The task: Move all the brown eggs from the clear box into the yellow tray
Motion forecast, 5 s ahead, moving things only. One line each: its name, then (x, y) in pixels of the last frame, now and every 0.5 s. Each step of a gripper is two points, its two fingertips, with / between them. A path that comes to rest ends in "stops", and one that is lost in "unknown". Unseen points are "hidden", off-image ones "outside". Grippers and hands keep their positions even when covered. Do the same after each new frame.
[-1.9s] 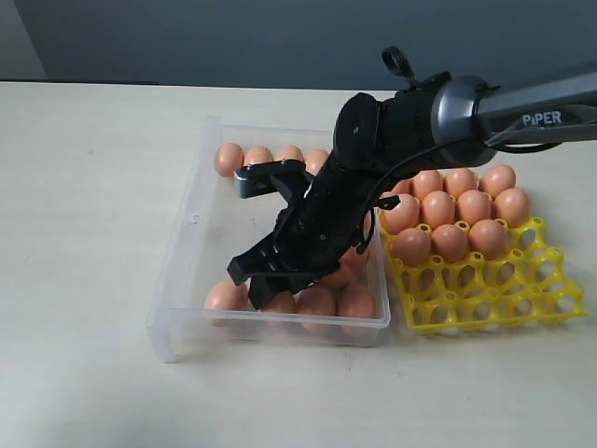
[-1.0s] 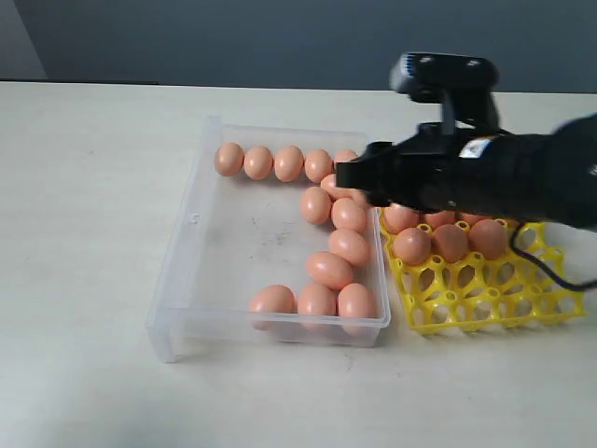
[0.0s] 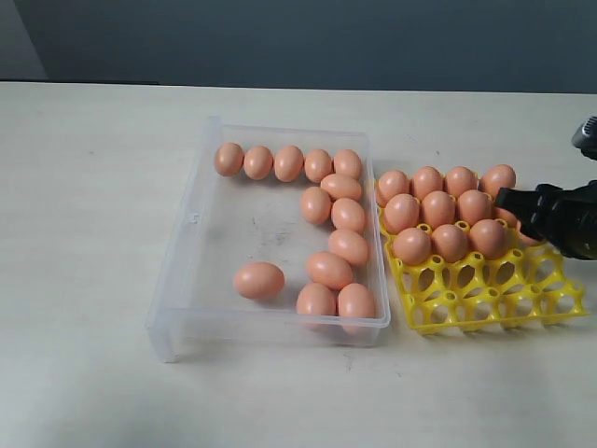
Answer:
brown egg: (258, 280) (261, 261) (267, 232) (278, 195) (281, 187) stops
brown egg: (329, 270) (329, 270) (329, 270) (329, 270) (329, 270) (329, 270) (329, 270) (319, 264) (298, 254) (298, 243) (298, 232)
brown egg: (316, 305) (316, 305) (316, 305) (316, 305) (316, 305) (316, 305) (316, 305) (310, 306) (298, 308) (306, 298) (315, 288)
robot's right gripper: (522, 209)/(565, 222) (520, 224)/(562, 235) (518, 225)/(561, 233) (516, 226)/(559, 234) (513, 220)/(559, 229) (507, 144)/(553, 156) (329, 187)/(366, 175) (302, 265)/(328, 241) (310, 298)/(332, 274) (288, 262)/(312, 239) (270, 230)/(296, 211)

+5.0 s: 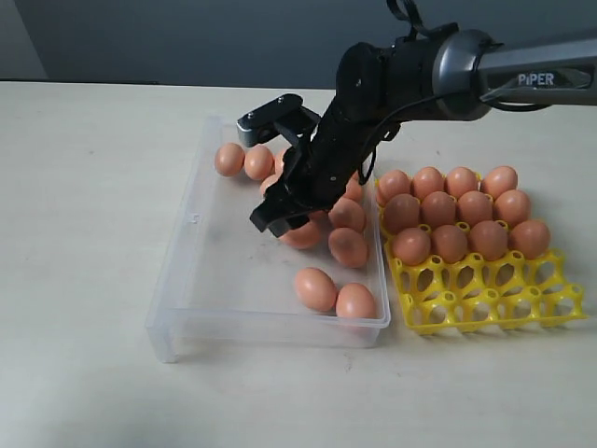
brown egg: (298, 232) (298, 236) (295, 235) (291, 234) (286, 236) (285, 235) (289, 236) (291, 233) (290, 230) stops
brown egg: (315, 288) (315, 283) (317, 267) (317, 263) (319, 262) (320, 263) (323, 265) (322, 262) (361, 254) (408, 248) (425, 244)
robot's right gripper: (270, 230)/(296, 211) (277, 237)/(301, 216) (273, 237)/(298, 217) (270, 232)/(298, 216) (288, 182)/(289, 182) (296, 251)/(322, 227) (304, 270)/(329, 247) (300, 263)/(326, 245) (292, 209)/(325, 196) (386, 221)/(426, 220) (425, 240)/(466, 241)

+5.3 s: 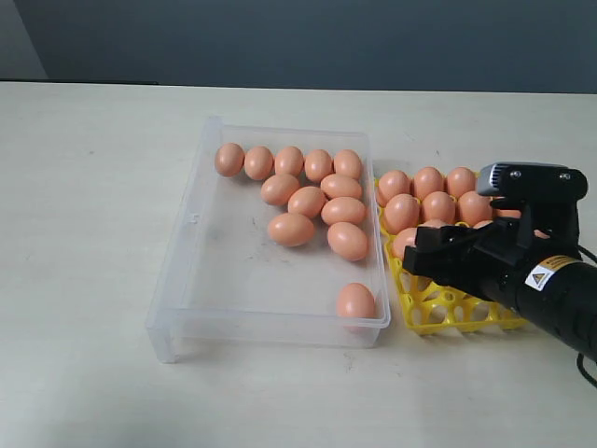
brown egg: (432, 243) (428, 251) (424, 259) (422, 265) (421, 268) (421, 276) (421, 276) (421, 276) (421, 275) (417, 273) (416, 273)
robot's right gripper: (419, 235)/(459, 236) (414, 254)/(453, 253) (412, 256)/(451, 257) (404, 261)/(442, 259) (399, 262)/(447, 260) (387, 216)/(437, 214) (312, 183)/(359, 167) (390, 260)/(391, 260) (423, 287)/(424, 287) (415, 273)/(416, 272) (364, 206)/(392, 193)

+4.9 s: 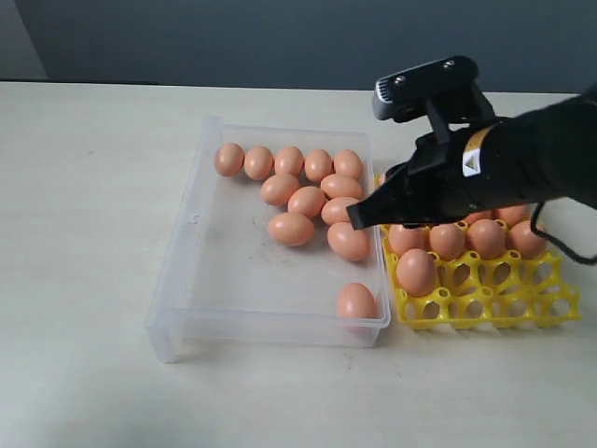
brown egg: (291, 229) (291, 229) (291, 230) (291, 231) (290, 232) (285, 231) (279, 224) (289, 221) stops
brown egg: (348, 241) (348, 241) (342, 241) (341, 240) (338, 239) (333, 227) (347, 194) (411, 209) (458, 243) (464, 254) (460, 265)
robot's right gripper: (383, 202)/(397, 197) (324, 231)/(351, 211) (331, 253)/(356, 231) (330, 254)/(354, 231) (329, 258)/(353, 235) (302, 249)/(330, 231) (332, 205)/(369, 194) (403, 227)/(444, 226) (452, 258)/(494, 260) (448, 265)/(489, 266) (440, 268)/(494, 266)

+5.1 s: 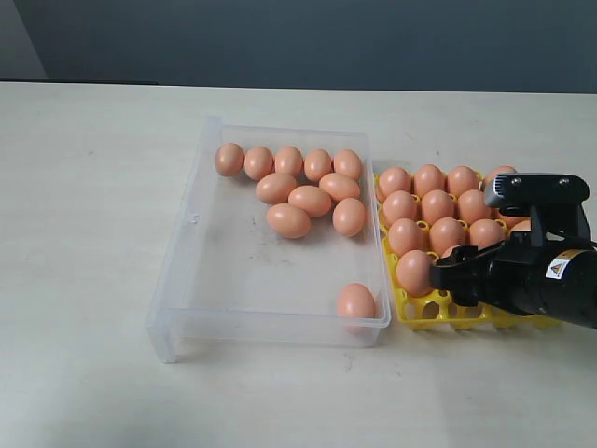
brown egg: (288, 220) (288, 220) (288, 218) (288, 214) (288, 210) (261, 210) (246, 205) (237, 198) (235, 189) (229, 193) hidden
robot's right gripper: (439, 269)/(494, 268) (400, 178)/(456, 176) (285, 196)/(326, 167) (275, 221)/(305, 190) (276, 249)/(304, 216) (281, 236)/(282, 235) (231, 175)/(266, 155) (213, 201)/(257, 199) (206, 191)/(249, 197) (206, 185)/(241, 192) (228, 147)/(268, 149)

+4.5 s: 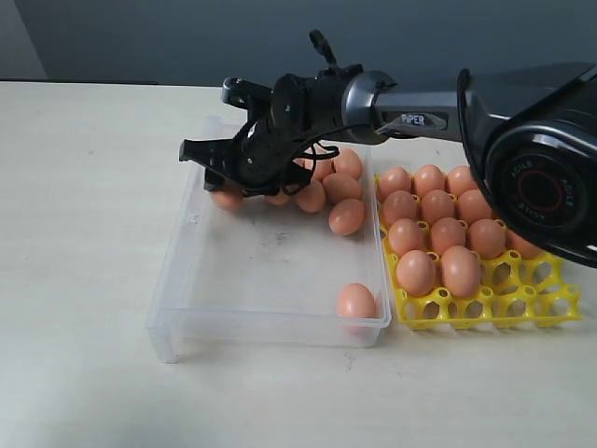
brown egg: (528, 239) (528, 239) (528, 239) hidden hidden (528, 239) (527, 239) (526, 240) hidden (526, 240) (522, 259)
brown egg: (229, 193) hidden hidden hidden hidden (506, 250) (497, 256) (495, 261) (498, 268) (499, 270) (491, 286)
brown egg: (416, 273) (416, 273) (416, 273) (416, 273) (416, 273) (416, 273) (414, 273) (413, 273) (413, 273) (413, 273) (401, 276)
brown egg: (460, 272) (460, 272) (460, 272) (460, 272) (460, 272) (460, 272) (458, 272) (456, 272) (456, 272) (456, 272) (445, 281)
yellow egg tray: (473, 257) (473, 257) (473, 257) (473, 257) (473, 257) (473, 257) (472, 257) (471, 257) (471, 257) (471, 257) (467, 268)
robot's right gripper: (206, 185)/(241, 192) (228, 147)/(268, 149) (377, 122)/(418, 134) (500, 220)/(543, 236) (508, 232)/(553, 247) (492, 244)/(535, 257) (481, 245)/(524, 255) (477, 249)/(522, 260) (486, 226)/(538, 239) (510, 234)/(511, 234) (504, 263)/(505, 263)

